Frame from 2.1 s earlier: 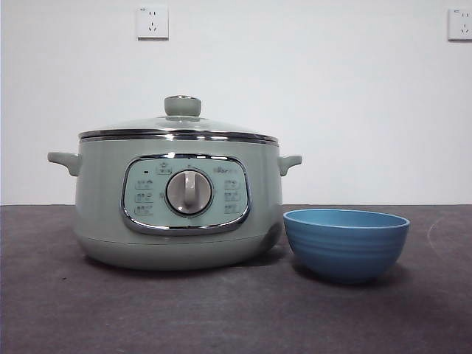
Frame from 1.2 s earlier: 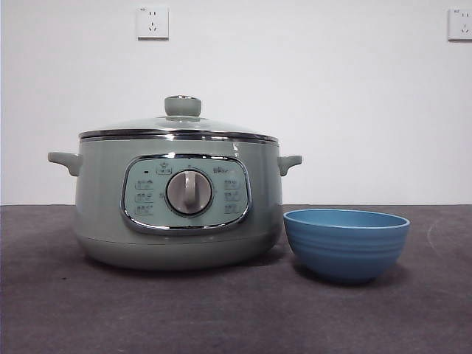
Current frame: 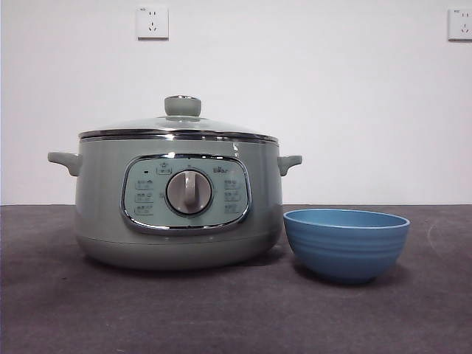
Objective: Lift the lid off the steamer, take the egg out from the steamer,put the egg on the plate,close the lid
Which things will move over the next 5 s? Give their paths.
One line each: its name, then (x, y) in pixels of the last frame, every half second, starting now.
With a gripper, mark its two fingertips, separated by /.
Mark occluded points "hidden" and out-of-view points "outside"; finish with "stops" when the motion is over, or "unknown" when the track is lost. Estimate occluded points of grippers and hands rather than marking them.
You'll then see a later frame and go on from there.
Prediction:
left gripper: outside outside outside (155, 74)/(196, 54) (165, 107)/(206, 91) (167, 114)/(210, 97) (166, 115)/(209, 99) (165, 116)/(205, 103) (170, 114)/(203, 105) (171, 114)/(199, 106) (171, 114)/(199, 106)

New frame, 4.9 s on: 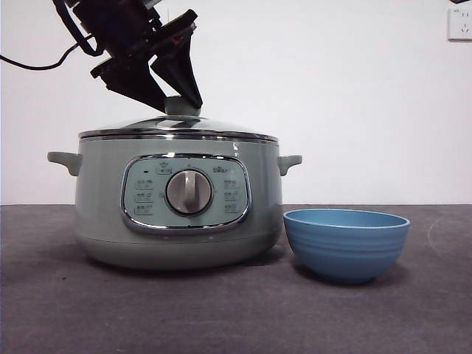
glass lid with green knob: (179, 124) (181, 113) (170, 58) (146, 0) hidden hidden hidden hidden hidden hidden hidden
left gripper: (171, 114)/(199, 106) (172, 100)/(201, 92) (175, 75)/(204, 67) outside outside outside outside outside outside outside outside
right gripper: outside outside outside outside (237, 28)/(290, 69) (148, 101)/(214, 129) (145, 164)/(204, 180) (150, 192)/(193, 203) (162, 168)/(196, 176) outside (312, 127)/(357, 125)

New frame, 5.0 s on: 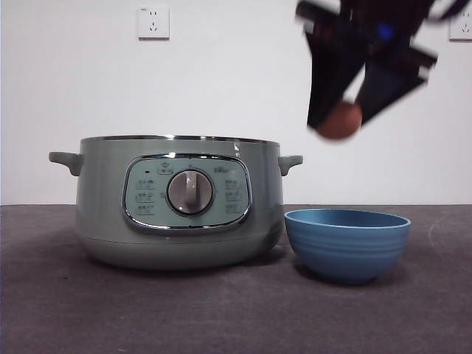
glass lid with green knob: hidden hidden hidden (128, 4) (166, 69) (177, 108) (178, 116) (180, 120) stops
left gripper: outside outside outside outside (162, 46)/(192, 39) (173, 91)/(201, 84) (174, 102)/(202, 95) (175, 106)/(204, 100) (171, 112)/(205, 105) (162, 103)/(209, 90) (133, 45)/(183, 31)
right gripper: (312, 127)/(357, 125) (308, 257)/(342, 260) (291, 216)/(344, 216) (314, 14)/(376, 37) outside outside outside outside outside outside outside

